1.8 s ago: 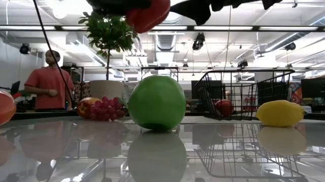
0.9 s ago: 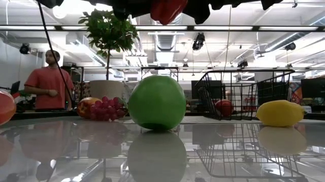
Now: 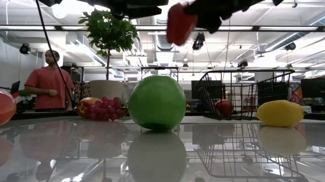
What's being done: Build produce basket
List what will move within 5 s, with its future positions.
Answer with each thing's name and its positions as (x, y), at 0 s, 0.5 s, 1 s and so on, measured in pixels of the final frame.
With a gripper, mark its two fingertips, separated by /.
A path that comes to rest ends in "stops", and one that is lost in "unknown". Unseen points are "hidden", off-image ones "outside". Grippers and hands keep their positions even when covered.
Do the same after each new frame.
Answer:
red bell pepper: (182, 24) (225, 60) (227, 78) (229, 95) (231, 104) (233, 106) stops
robot's left gripper: (161, 11)/(168, 3) (151, 8)/(160, 8) (144, 10)/(152, 14) (135, 13)/(142, 18) (133, 14)/(140, 18) (133, 14)/(140, 19) (133, 17)/(141, 19) (139, 29)/(140, 17) (147, 34)/(142, 10) (155, 82)/(158, 66) (158, 90)/(164, 76)
robot's right gripper: (185, 14)/(183, 26) (220, 54)/(232, 57) (223, 81)/(237, 82) (221, 92)/(235, 92) (221, 100)/(238, 99) (219, 90)/(237, 90) (214, 56)/(227, 60) (231, 26)/(228, 37) (239, 39)/(224, 47) (250, 36)/(228, 45) (254, 36)/(230, 45)

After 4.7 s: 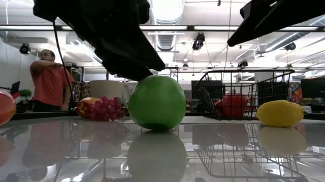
green apple: (157, 103) (159, 103) (161, 102) (190, 20) hidden hidden hidden hidden hidden hidden hidden
robot's left gripper: (159, 83)/(164, 69) (160, 98)/(166, 85) (162, 93)/(168, 84) (180, 1)/outside outside outside outside outside outside outside outside
robot's right gripper: (254, 34)/(230, 44) (254, 36)/(231, 46) (252, 36)/(230, 45) (243, 3)/(228, 8) outside outside outside outside outside outside outside

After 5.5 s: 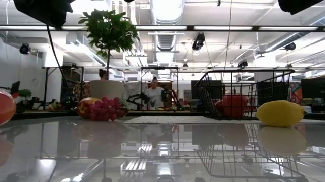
yellow lemon: (280, 113) (280, 113) (280, 113) (280, 113) (280, 113) (280, 113) (280, 113) (280, 113) (282, 113) (291, 113) (300, 114)
robot's left gripper: outside outside outside outside outside outside outside outside (154, 2)/outside (157, 8)/outside (159, 27)/(160, 6)
robot's right gripper: outside outside outside outside outside outside outside outside outside outside (181, 10)/(181, 10)

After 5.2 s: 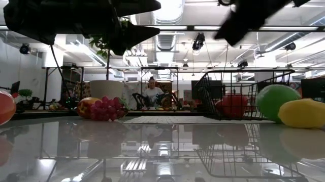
green apple: (279, 104) (320, 103) (321, 103) (315, 103) (311, 104) (304, 95) (263, 49) (212, 2) hidden hidden hidden
robot's left gripper: (159, 29)/(160, 7) (161, 25)/(162, 3) (161, 24)/(162, 4) (161, 24)/(162, 5) (161, 24)/(162, 5) (161, 23)/(163, 4) (163, 17)/outside outside outside outside outside
robot's right gripper: (216, 37)/(216, 37) (294, 68)/(294, 68) outside outside (316, 100)/(317, 92) (314, 100)/(315, 94) (264, 42)/(265, 55) outside outside stops

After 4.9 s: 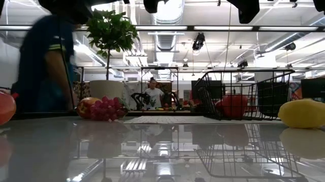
green apple: hidden (208, 0) (207, 6) (210, 17) (218, 17) (242, 27) (240, 40) (239, 51) (237, 71) (235, 92) (237, 104)
robot's left gripper: outside outside outside (199, 18)/(208, 8) (207, 12)/outside (231, 24)/(241, 13) (227, 35)/(237, 26) (227, 49)/(238, 41) (214, 62)/(226, 58) (211, 71)/(224, 66) (210, 71)/(224, 66)
robot's right gripper: outside outside/(224, 16) (279, 21)/(257, 38) (319, 5)/(276, 31) outside outside outside outside outside outside outside

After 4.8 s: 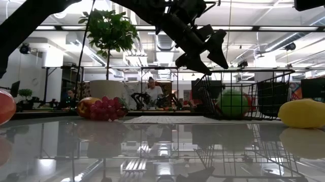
green apple: (233, 104) (244, 105) (252, 106) stops
robot's left gripper: (210, 72)/(224, 66) (214, 50)/(227, 43) (188, 13)/(197, 3) (166, 6)/outside (152, 41)/(155, 33) (116, 63)/(116, 38) (16, 73)/(34, 67) outside outside outside outside
robot's right gripper: outside outside outside/(237, 21) (233, 49)/(234, 50) (220, 51)/(220, 51) (216, 42)/(216, 42) (209, 39)/(209, 39) (209, 41)/(209, 41) (209, 41)/(209, 41) (211, 44)/(211, 44) (212, 43)/(212, 43)

